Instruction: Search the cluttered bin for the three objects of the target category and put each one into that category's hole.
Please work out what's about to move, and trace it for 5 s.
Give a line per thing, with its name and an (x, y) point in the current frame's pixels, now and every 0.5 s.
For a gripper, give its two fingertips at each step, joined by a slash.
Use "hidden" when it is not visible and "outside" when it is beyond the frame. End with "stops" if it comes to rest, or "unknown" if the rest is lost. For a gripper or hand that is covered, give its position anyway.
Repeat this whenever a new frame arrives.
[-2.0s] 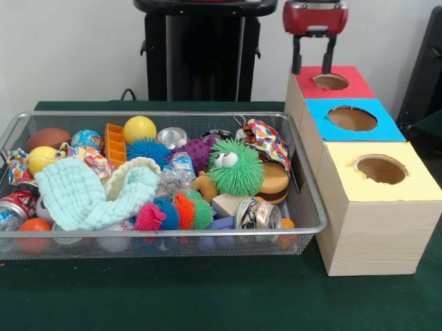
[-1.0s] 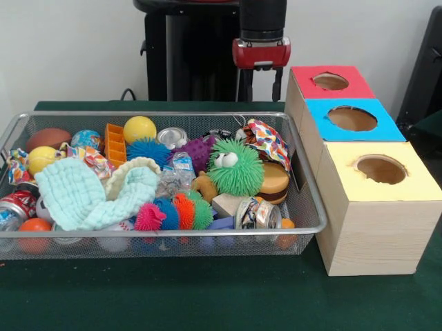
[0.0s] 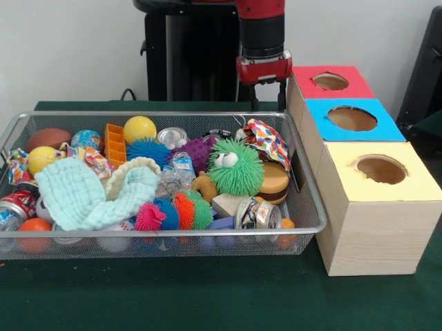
gripper: (277, 111)/(258, 114) (275, 116)/(255, 120) (273, 116)/(254, 120) (270, 116)/(251, 121) (268, 107)/(249, 112) (268, 94)/(246, 98) (268, 96)/(245, 100) (267, 114)/(243, 118) (248, 130)/(224, 133) (228, 147)/(204, 150) (239, 157)/(217, 162)

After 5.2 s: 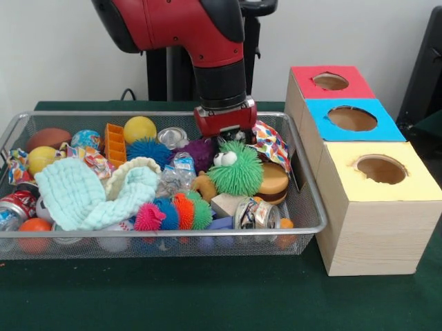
green spiky ball with eyes: (235, 170) (234, 170) (232, 170) (233, 170) (234, 171) (242, 176) (245, 178) (257, 181) (279, 185) (283, 185) (262, 168)
gripper: (244, 161)/(222, 167) (240, 169)/(219, 175) (230, 165)/(208, 170) (222, 151)/(199, 156) (221, 158)/(198, 163) (236, 172)/(213, 178) (241, 179)/(218, 185) (250, 177)/(228, 183) (289, 182)/(286, 183) (289, 181)/(289, 181) (274, 170)/(274, 170)

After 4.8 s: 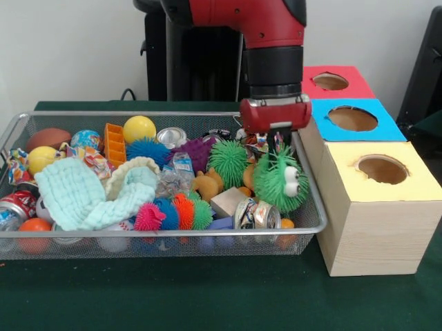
green spiky ball with eyes: (281, 180) (217, 141) (185, 136) (186, 142) (178, 138) (173, 136) (179, 120) (197, 107) (204, 108) (200, 120) (198, 125)
gripper: (279, 174)/(279, 174) (218, 135)/(218, 135) (184, 126)/(184, 126) (190, 141)/(190, 141) (174, 134)/(174, 134) (166, 132)/(166, 132) (176, 114)/(176, 114) (199, 100)/(199, 100) (204, 98)/(201, 99) (214, 96)/(192, 102) (219, 96)/(198, 102)

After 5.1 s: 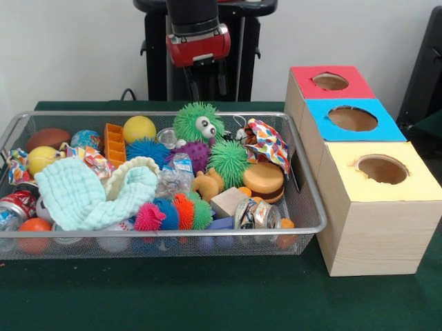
crushed clear plastic bottle: (175, 176) (175, 176) (175, 176) (175, 176) (175, 176) (175, 176) (175, 176) (173, 174) (167, 172) (173, 173) (173, 173)
gripper: (220, 96)/(198, 102) (232, 102)/(209, 108) (248, 115)/(224, 120) (245, 130)/(220, 136) (232, 148)/(206, 153) (225, 162)/(199, 167) (224, 175)/(200, 179) (222, 183)/(198, 188) (203, 181)/(189, 183) (200, 181)/(200, 181) (199, 181)/(199, 181)

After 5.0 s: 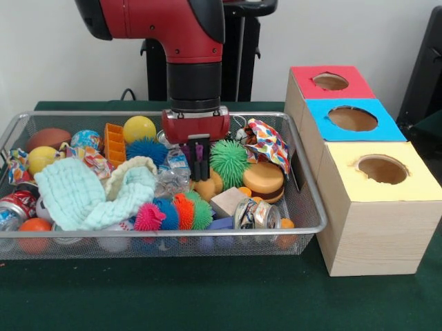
crushed clear plastic bottle: (173, 173) (167, 170) (174, 171) (185, 173) stops
gripper: (199, 181)/(199, 181) (184, 169)/(184, 169) (169, 141)/(169, 141) (172, 144)/(172, 144) (193, 155)/(193, 155) (218, 155)/(218, 155) (238, 158)/(215, 161) (244, 163)/(221, 166) (240, 166)/(218, 170) (221, 167)/(198, 170) (217, 167)/(194, 170)

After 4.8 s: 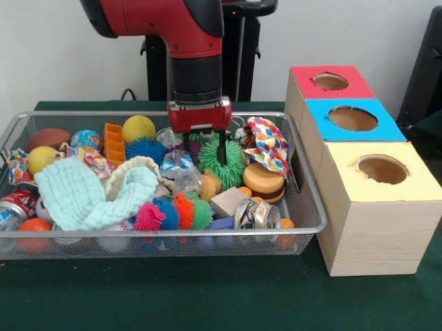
small tan plush animal: (206, 185) (207, 185) (209, 187) (209, 188) (209, 189) (208, 190) (208, 190) (210, 186) (234, 146) (268, 111) (293, 97)
gripper: (216, 167)/(193, 170) (225, 169)/(202, 172) (229, 177)/(206, 180) (228, 180)/(205, 184) (221, 184)/(197, 188) (215, 189)/(197, 191) (207, 190)/(207, 190) (208, 188)/(208, 188) (232, 138)/(232, 138) (266, 103)/(266, 103) (295, 93)/(295, 93)

